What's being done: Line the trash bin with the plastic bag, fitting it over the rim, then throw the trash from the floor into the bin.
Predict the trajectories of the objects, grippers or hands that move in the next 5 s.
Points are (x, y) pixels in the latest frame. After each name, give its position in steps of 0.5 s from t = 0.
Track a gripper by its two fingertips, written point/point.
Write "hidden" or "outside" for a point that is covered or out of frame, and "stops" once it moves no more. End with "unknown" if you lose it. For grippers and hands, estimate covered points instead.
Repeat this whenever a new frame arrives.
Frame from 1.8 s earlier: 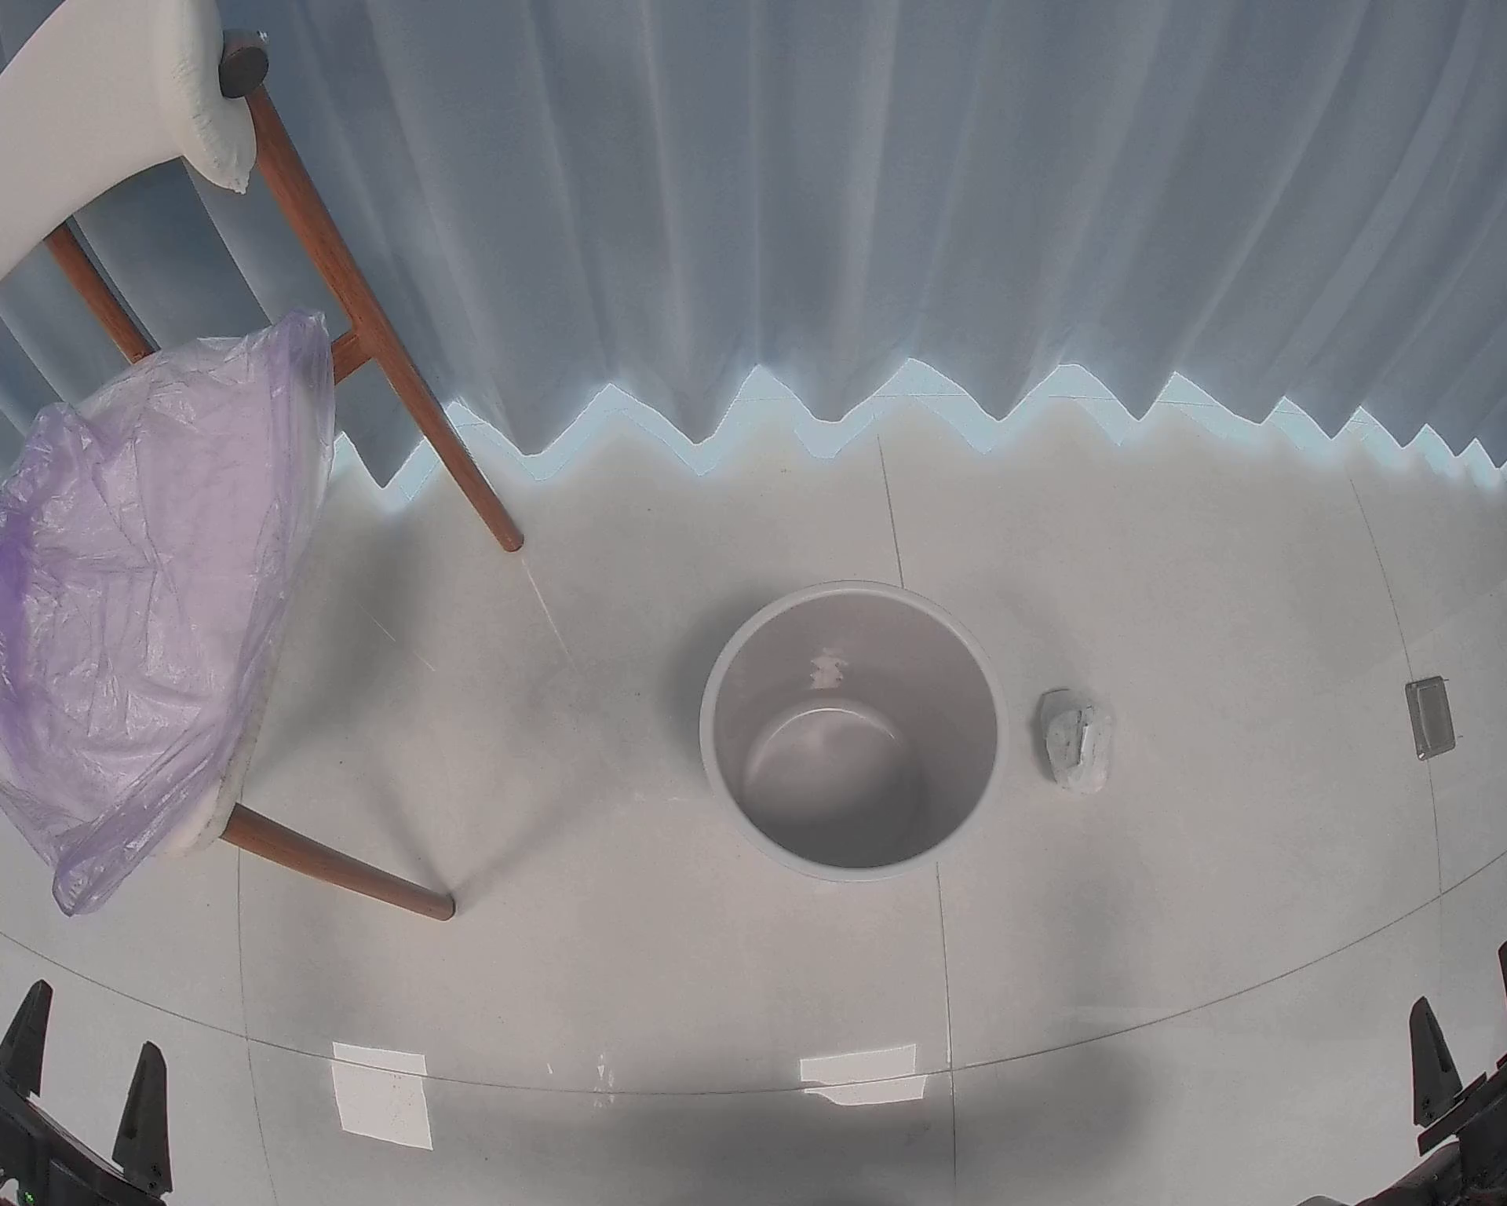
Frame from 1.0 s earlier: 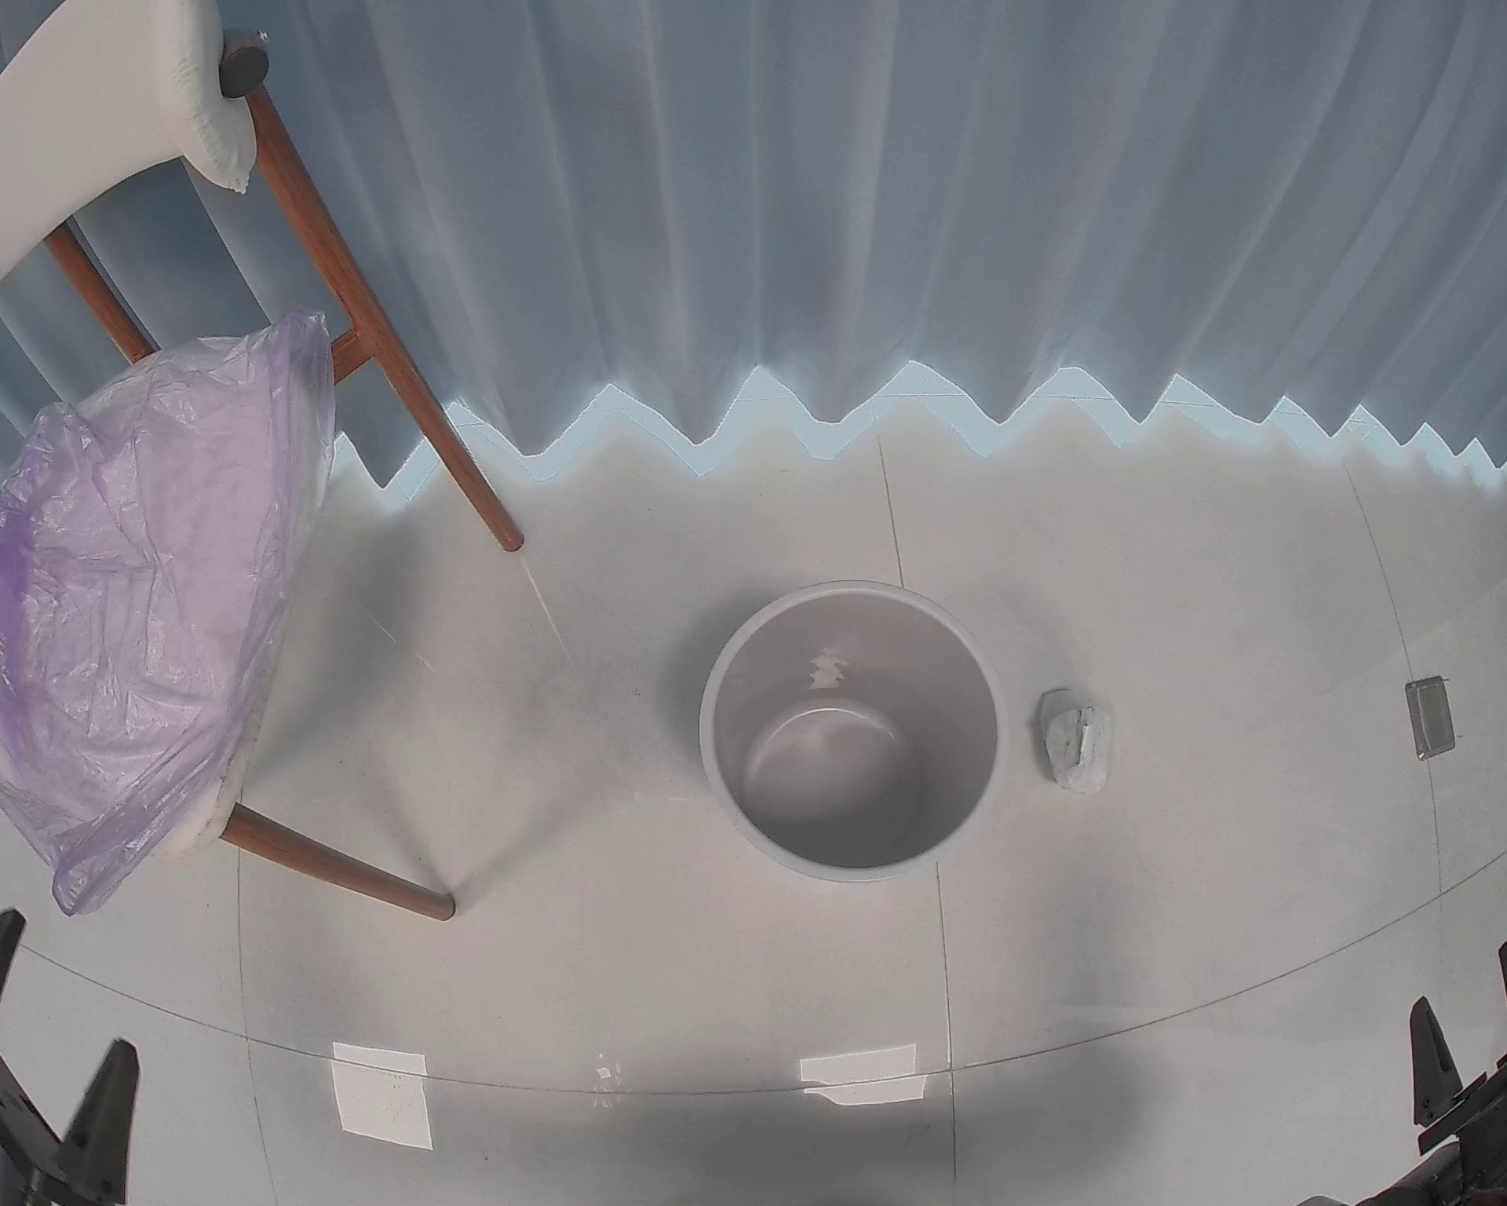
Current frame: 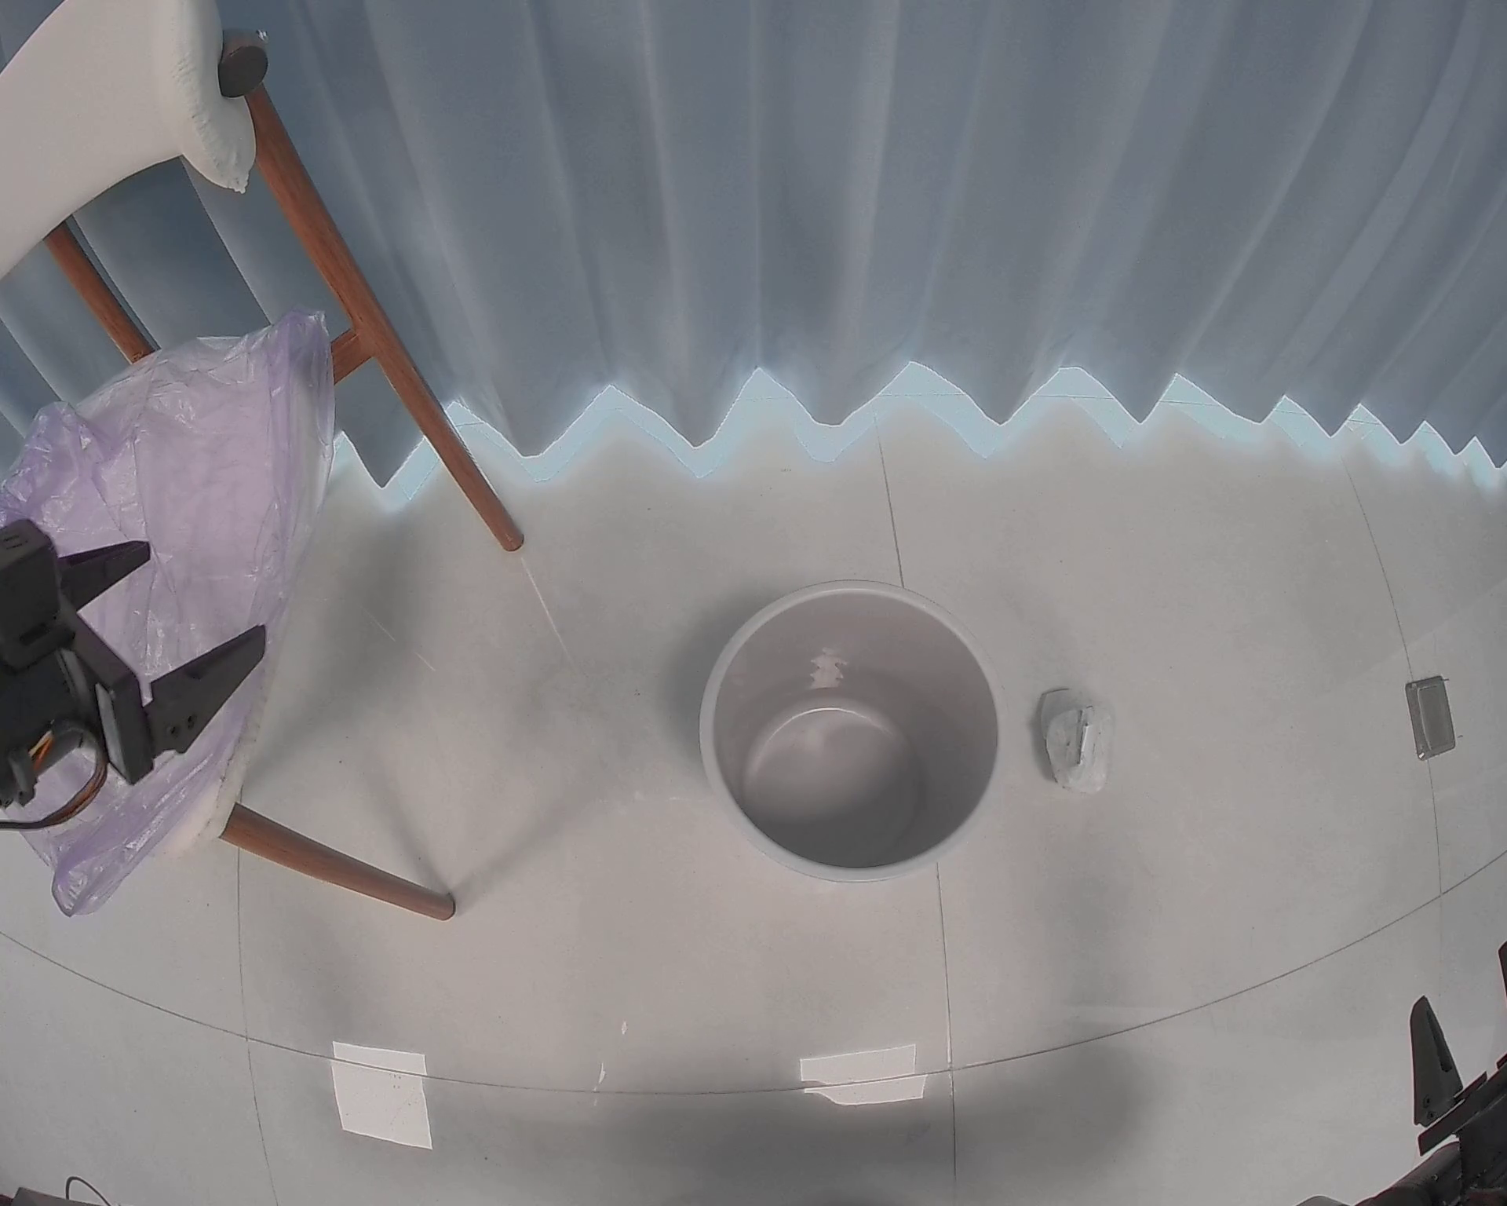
purple plastic bag: (151, 596) (151, 596) (151, 596) (149, 598) (151, 604) (201, 620) (358, 629) (520, 627) (659, 653) (738, 682) (772, 688)
robot's left gripper: (151, 551)/(260, 636) (204, 537)/(334, 591) (229, 519)/(356, 569) (270, 556)/(281, 561) (264, 517)/(270, 517) (342, 467)/(346, 462) (506, 357)/(510, 351) (730, 307)/(737, 299) (835, 315)/(843, 309) (796, 391)/(803, 388) (762, 464)/(769, 465)

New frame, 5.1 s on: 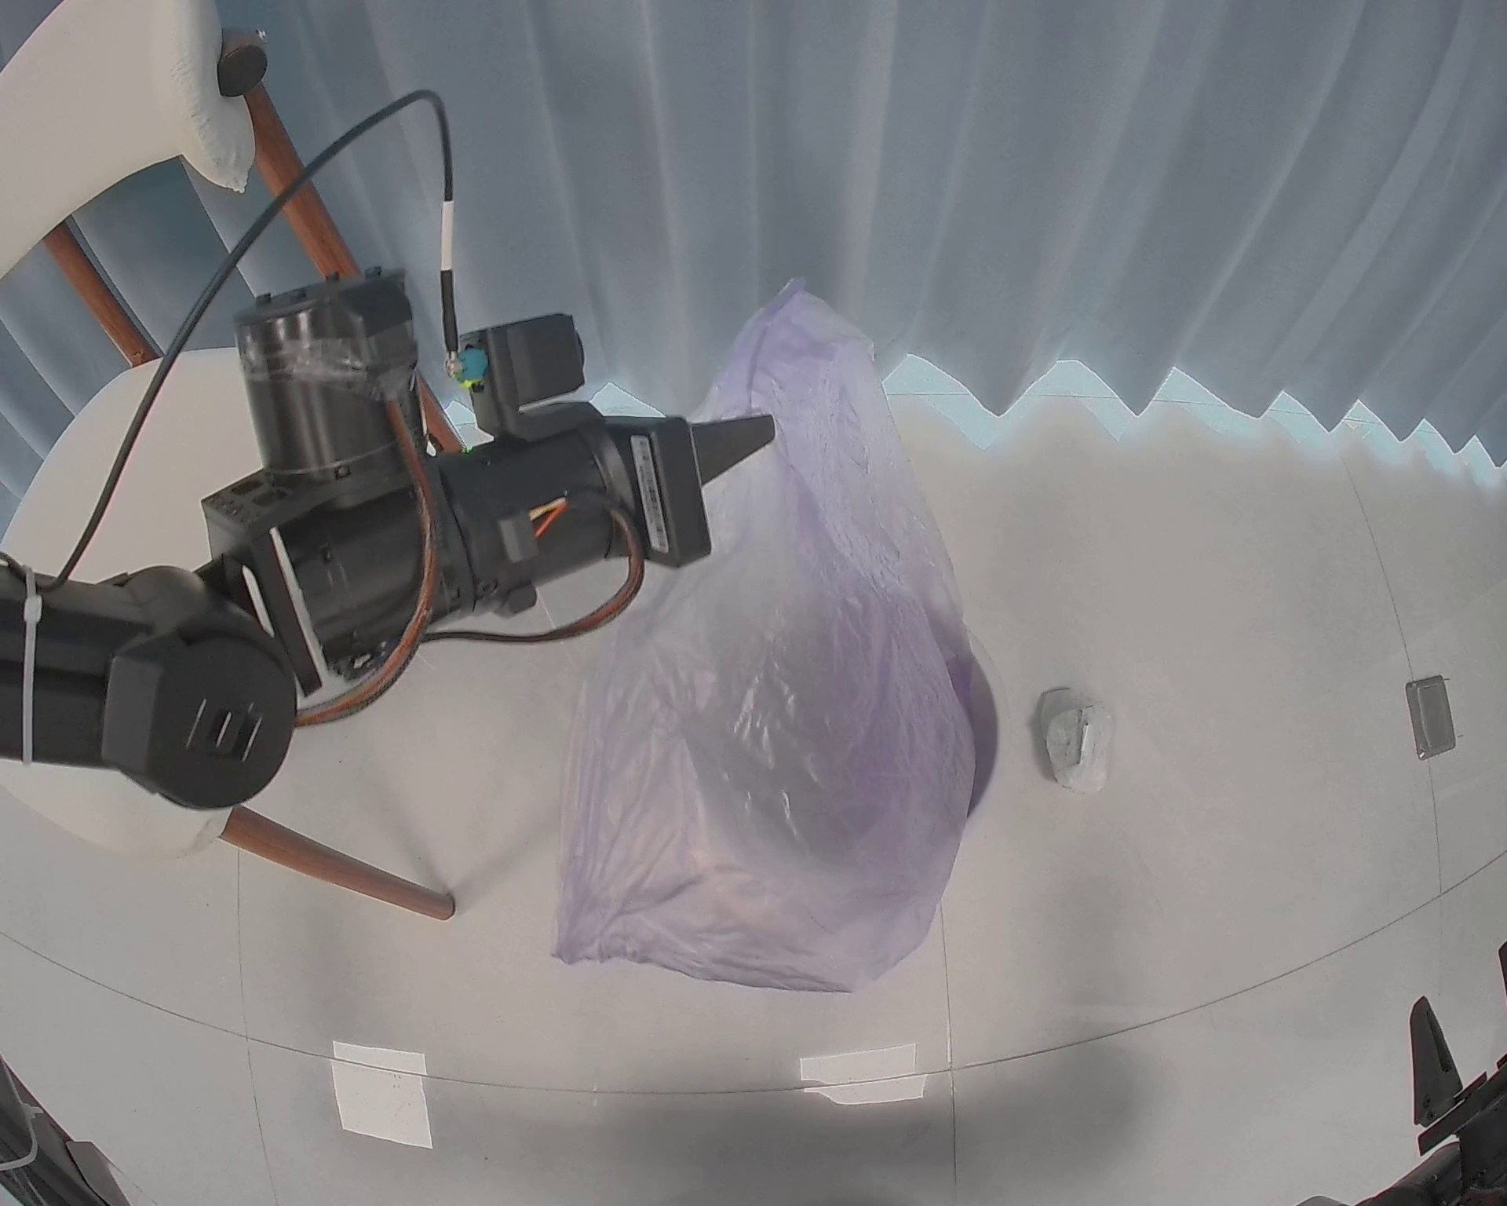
purple plastic bag: (777, 688) (756, 674) (758, 696) (761, 717) (764, 734) (768, 732) (780, 719) (796, 685) (808, 674) (791, 731) (794, 759)
robot's left gripper: (759, 426)/(766, 426) (765, 448)/(773, 449) (833, 484)/(841, 485) (860, 473)/(868, 474) (850, 461)/(859, 463) (870, 467)/(879, 469) (923, 500)/(932, 503) (926, 514)/(935, 517) (932, 534)/(940, 537) (898, 642)/(906, 646) (907, 720)/(914, 724)
robot's right gripper: (1423, 1005)/(1502, 955) (1423, 1005)/(1502, 955) (1423, 1005)/(1502, 955) (1467, 956)/outside (1275, 1038)/(1332, 990) (1015, 1078)/(1098, 1019) (803, 1069)/(812, 1065) (780, 919)/(786, 918) (853, 825)/(858, 826) (948, 920)/(953, 921) (1069, 728)/(1073, 730)

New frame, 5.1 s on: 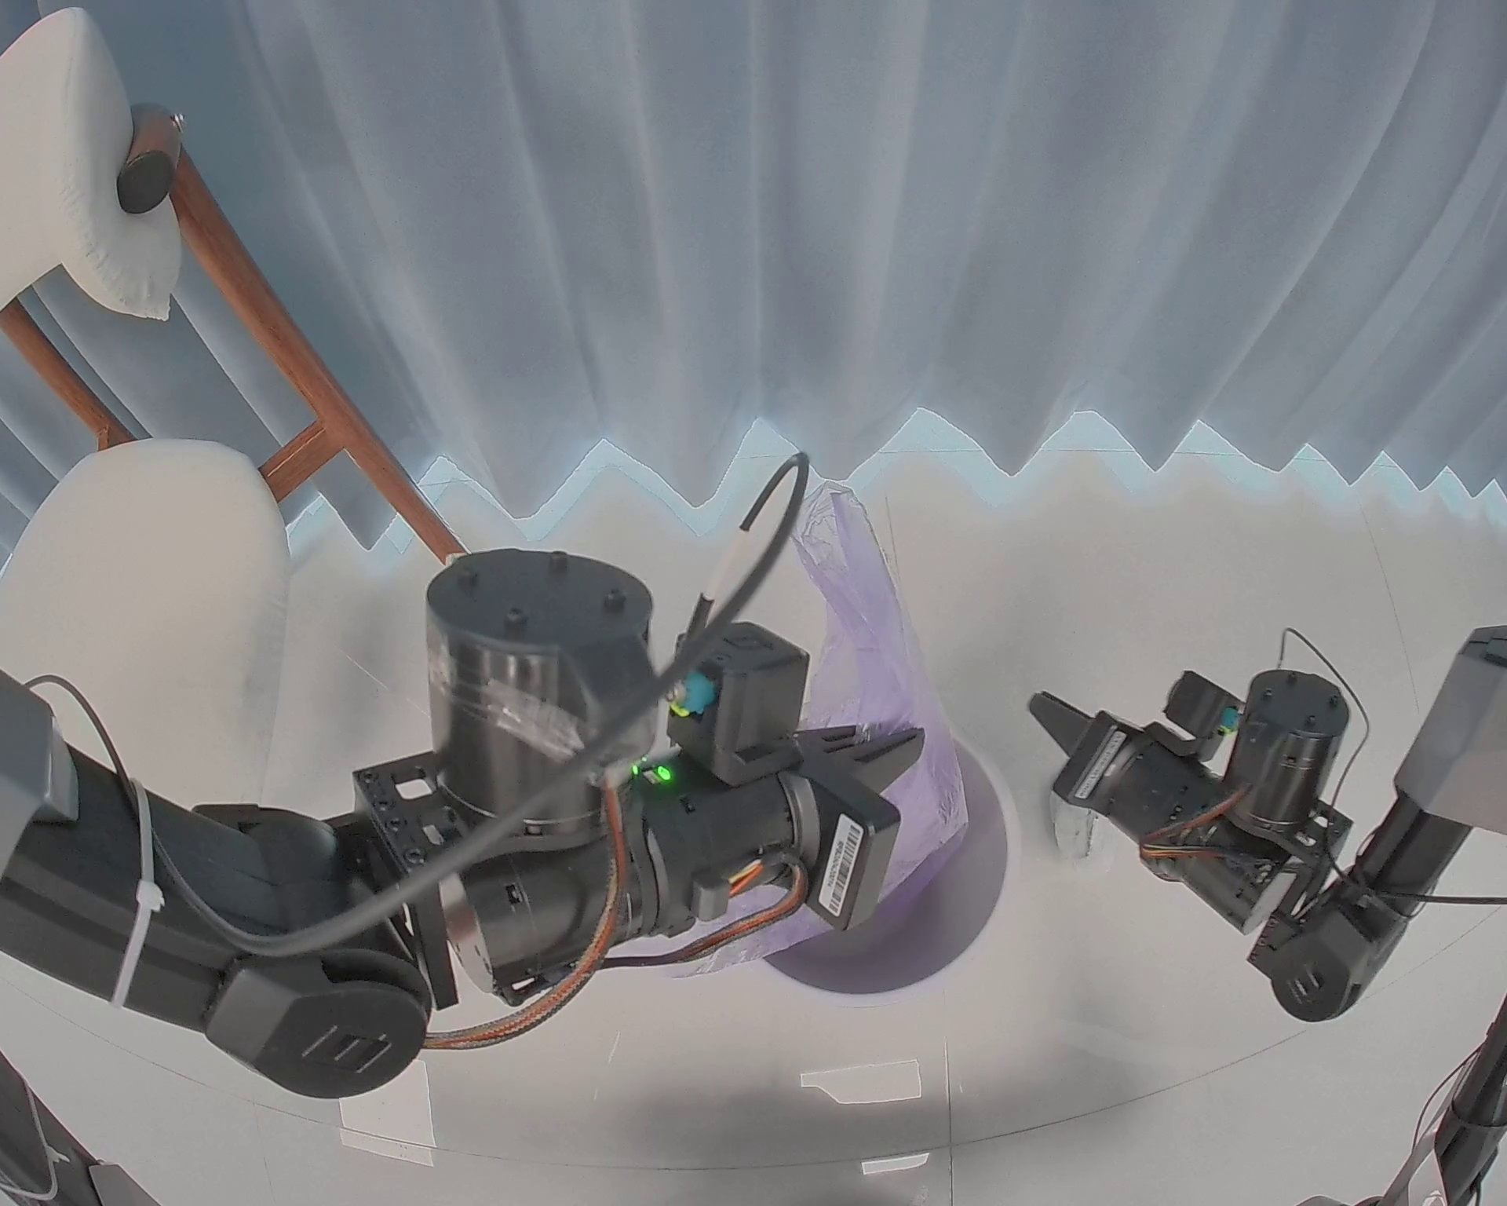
purple plastic bag: (796, 763) (834, 801) (857, 815) (847, 859) (838, 903) (831, 912) (825, 912) (829, 907) (846, 897) stops
robot's left gripper: (908, 738)/(916, 742) (888, 801)/(895, 806) (879, 827)/(886, 833) (927, 973)/(933, 980) (943, 1010)/(948, 1016) (933, 1007)/(938, 1013) (934, 1008)/(940, 1014) (925, 1009)/(931, 1015) (891, 979)/(919, 1008) (698, 893)/(850, 985) (562, 954)/(683, 1007)
robot's right gripper: (1038, 709)/(1042, 711) (827, 818)/(832, 817) (962, 765)/(967, 766) (1062, 843)/(1117, 879) (1068, 849)/(1137, 903) (1046, 876)/(1124, 926) (996, 874)/(1079, 923) (1013, 894)/(1019, 897) (1000, 820)/(1005, 823) (980, 832)/(985, 832) (1013, 795)/(1017, 793)

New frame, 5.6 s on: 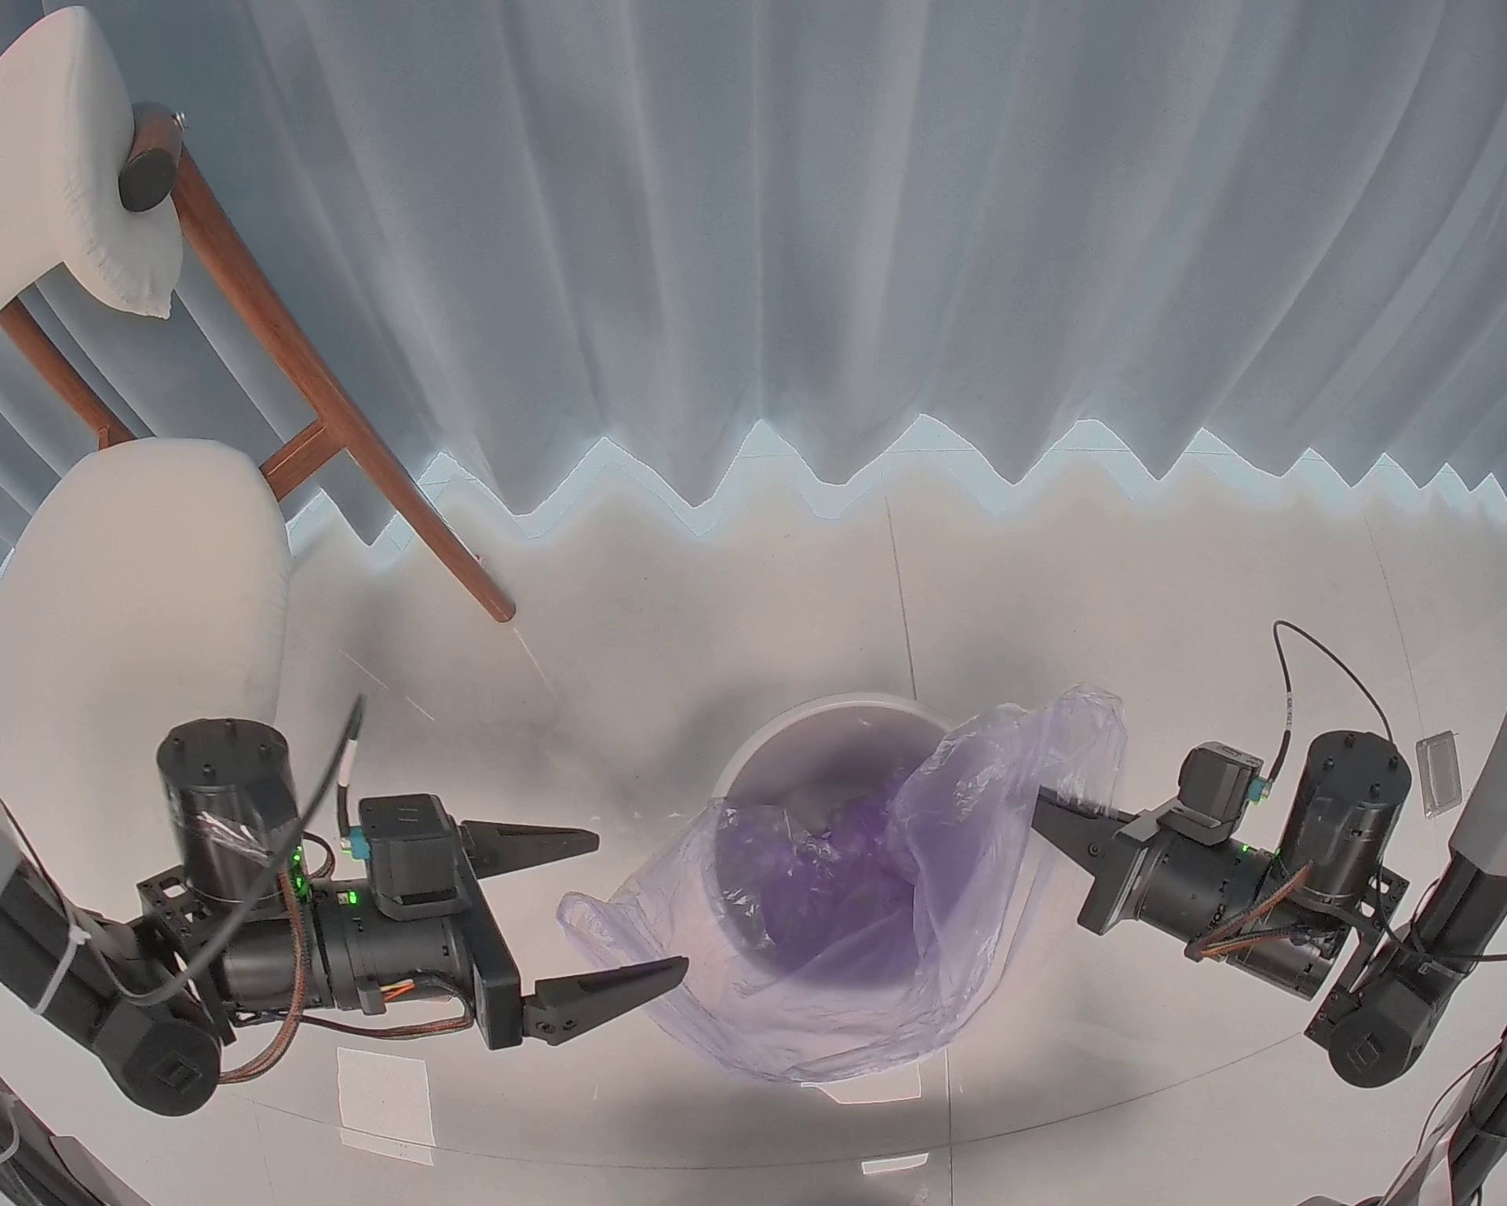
purple plastic bag: (852, 900) (854, 904) (856, 908) (857, 906) (857, 910) (858, 918) (860, 920) (861, 919) (862, 912) (864, 863) (864, 773)
robot's left gripper: (597, 844)/(680, 966) (613, 893)/(680, 1011) (609, 950)/(667, 1069) (595, 1017)/(659, 1132) (609, 981)/(679, 1088) (594, 966)/(671, 1064) (631, 963)/(708, 1062) (618, 948)/(703, 1038) (669, 980)/(680, 992) (665, 942)/(671, 946) (694, 816)/(701, 816)
robot's right gripper: (1021, 805)/(1026, 803) (1012, 813)/(1017, 811) (1008, 789)/(1013, 787) (1007, 774)/(1012, 772) (1005, 778)/(1010, 777) (1006, 783)/(1011, 782) (1005, 792)/(1010, 791) (996, 800)/(1002, 799) (987, 805)/(993, 803) (1000, 723)/(1005, 722) (981, 559)/(986, 560)

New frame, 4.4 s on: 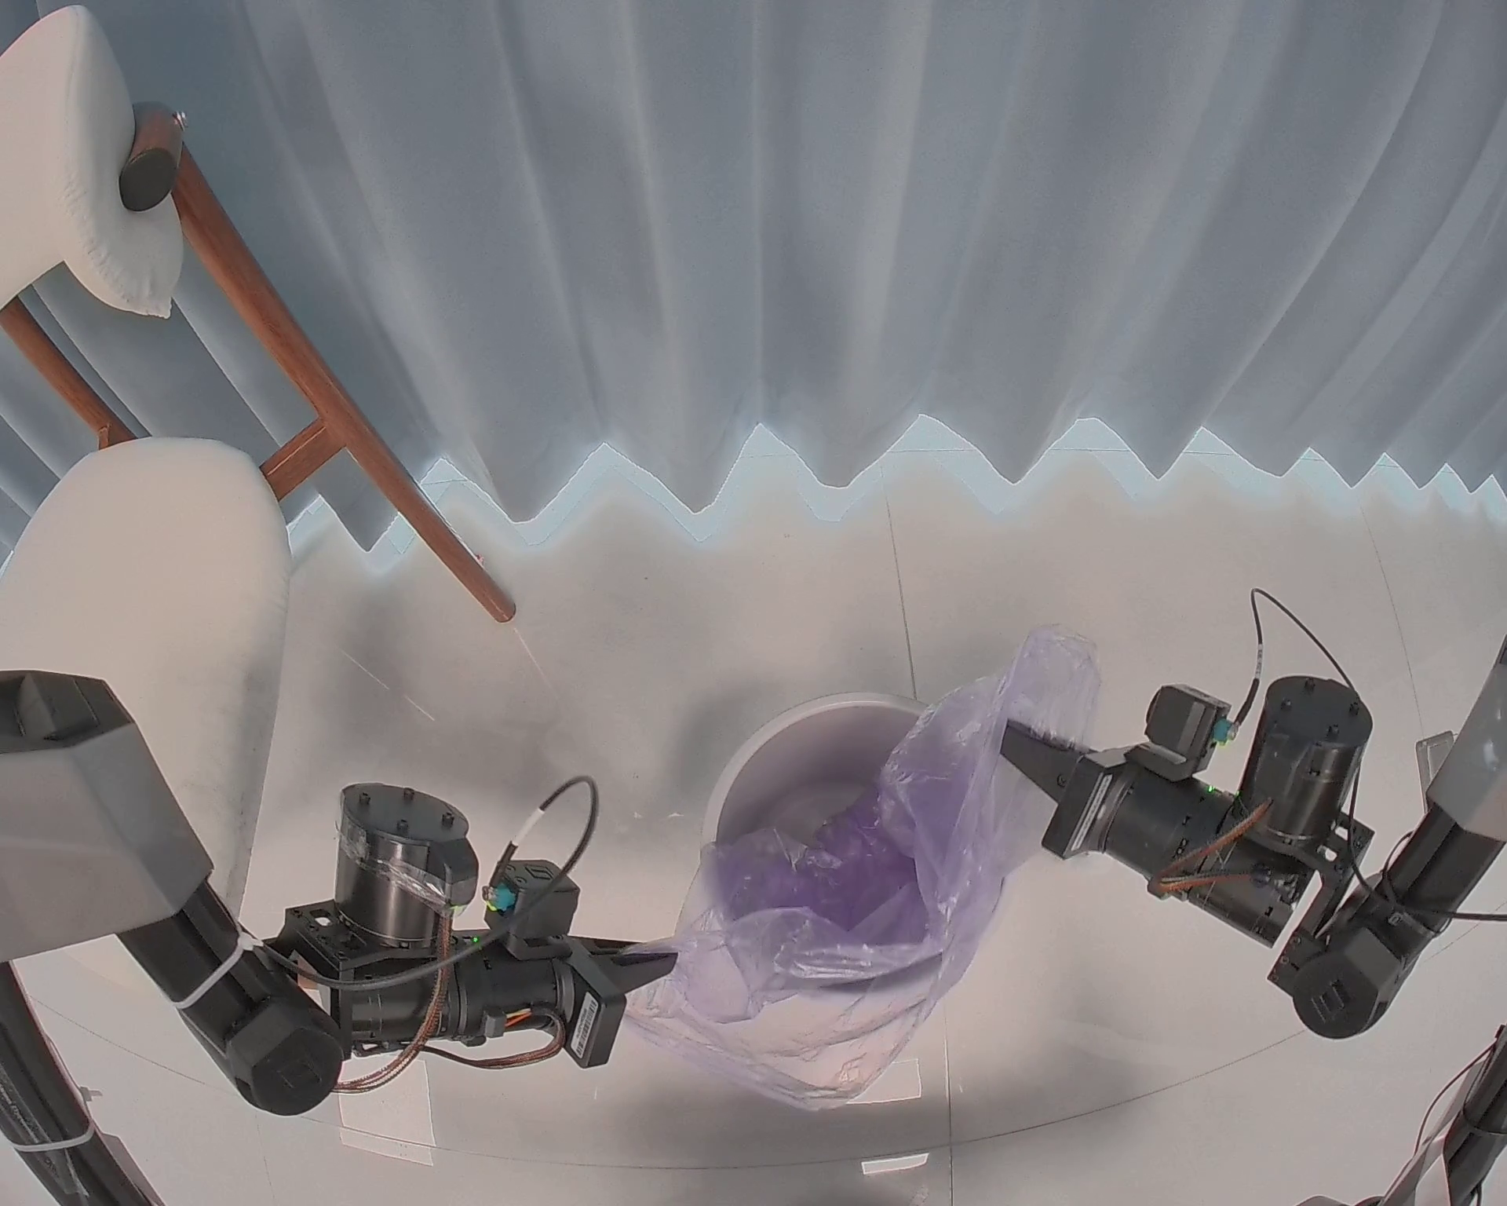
purple plastic bag: (862, 883) (871, 782) (834, 735) (840, 769) (849, 785) (871, 796) (891, 806) (892, 806) (891, 810) (888, 821) (885, 832)
robot's left gripper: (667, 957)/(672, 962) (691, 842)/(698, 843) (643, 782)/(649, 781) (612, 803)/(618, 801) (616, 789)/(622, 787) (637, 786)/(644, 784) (648, 786)/(654, 784) (647, 785)/(654, 782) (645, 785)/(651, 783) (637, 796)/(666, 788) (611, 775)/(730, 809)
robot's right gripper: (997, 739)/(1003, 738) (988, 601)/(993, 602) (940, 579)/(945, 579) (962, 720)/(966, 719) (989, 731)/(1041, 739) (1002, 771)/(1063, 840) (1019, 801)/(1088, 867) (1017, 868)/(1095, 910) (977, 849)/(1055, 888) (984, 883)/(990, 885) (993, 865)/(999, 865)

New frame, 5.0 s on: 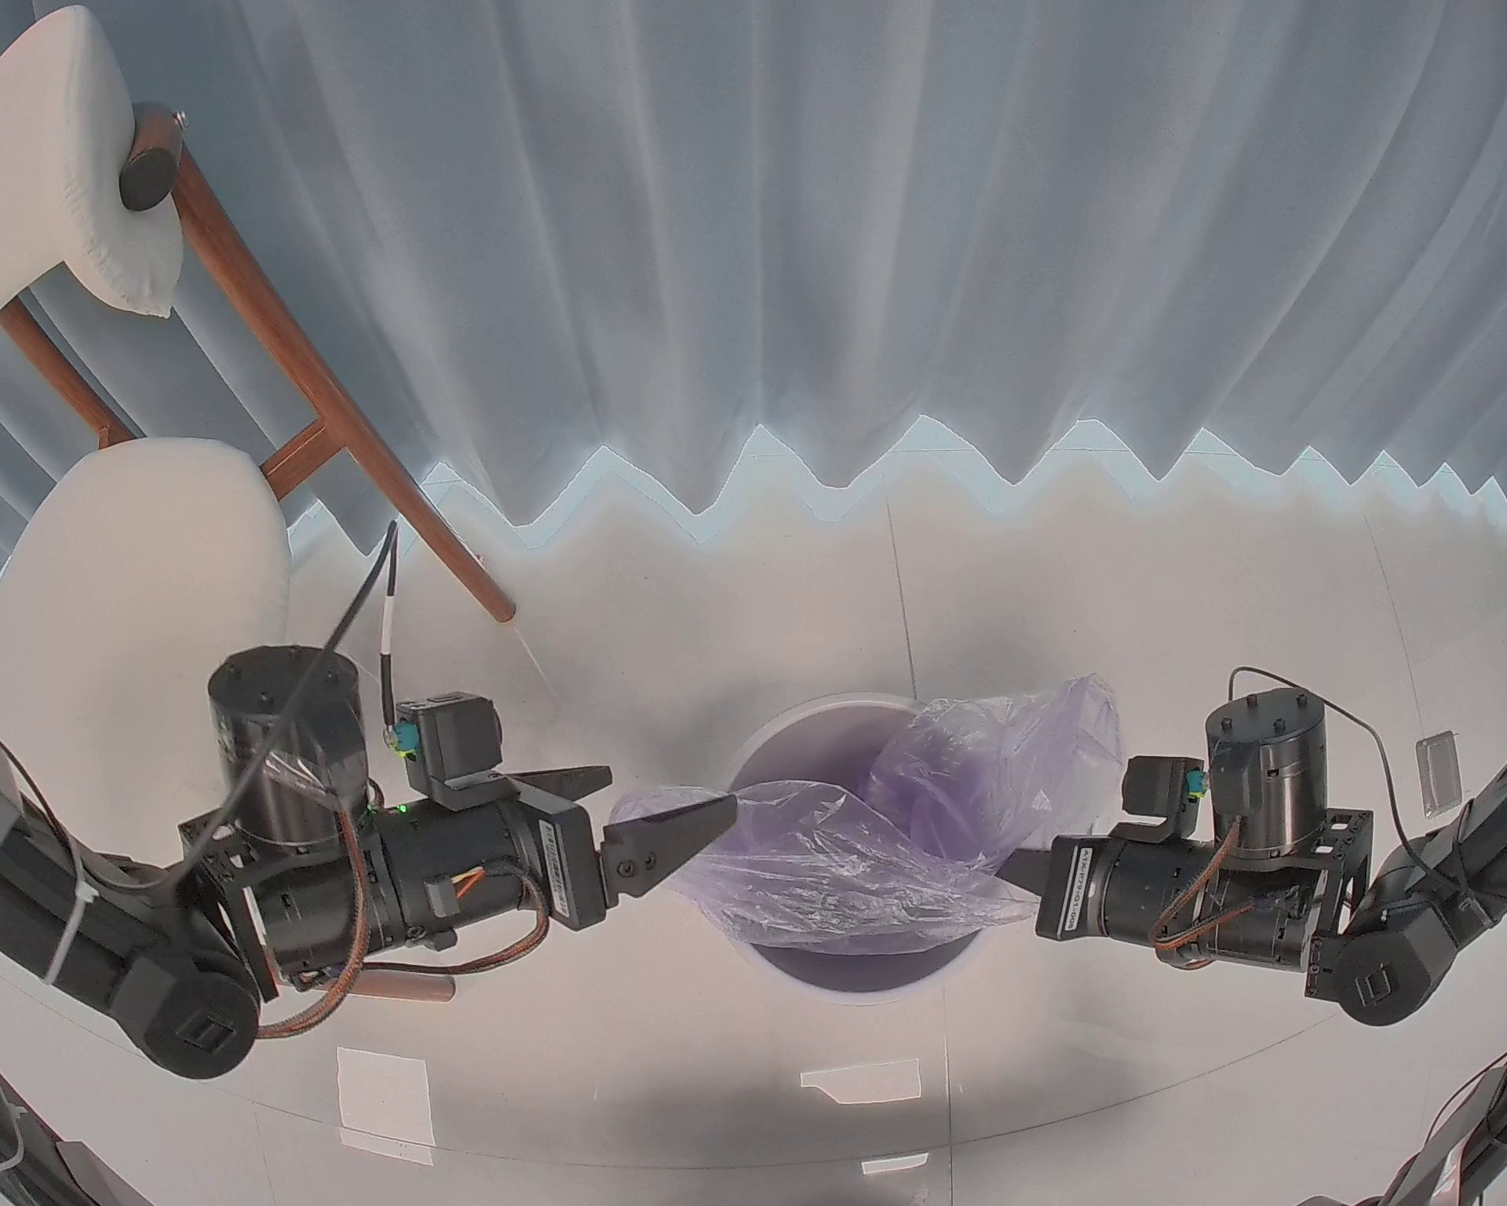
purple plastic bag: (885, 832) (891, 841) (895, 849) (897, 856) (897, 857) (894, 849) (891, 838) (878, 802) (841, 781) (855, 775) (871, 773)
robot's left gripper: (611, 775)/(730, 809) (752, 706)/(851, 810) (821, 795)/(901, 915) (850, 808)/(928, 931) (856, 831)/(932, 951) (846, 904)/(849, 909) (747, 750)/(753, 751) (661, 751)/(668, 750) (588, 896)/(594, 895) (618, 850)/(624, 848) (592, 772)/(597, 768)
robot's right gripper: (993, 865)/(999, 865) (980, 908)/(985, 907) (973, 942)/(979, 940) (977, 958)/(983, 956) (975, 955)/(981, 953) (975, 944)/(981, 943) (981, 936)/(987, 934) (1008, 840)/(1013, 837) (1035, 685)/(1039, 685) (1083, 700)/(1087, 700) (1085, 703)/(1089, 704)

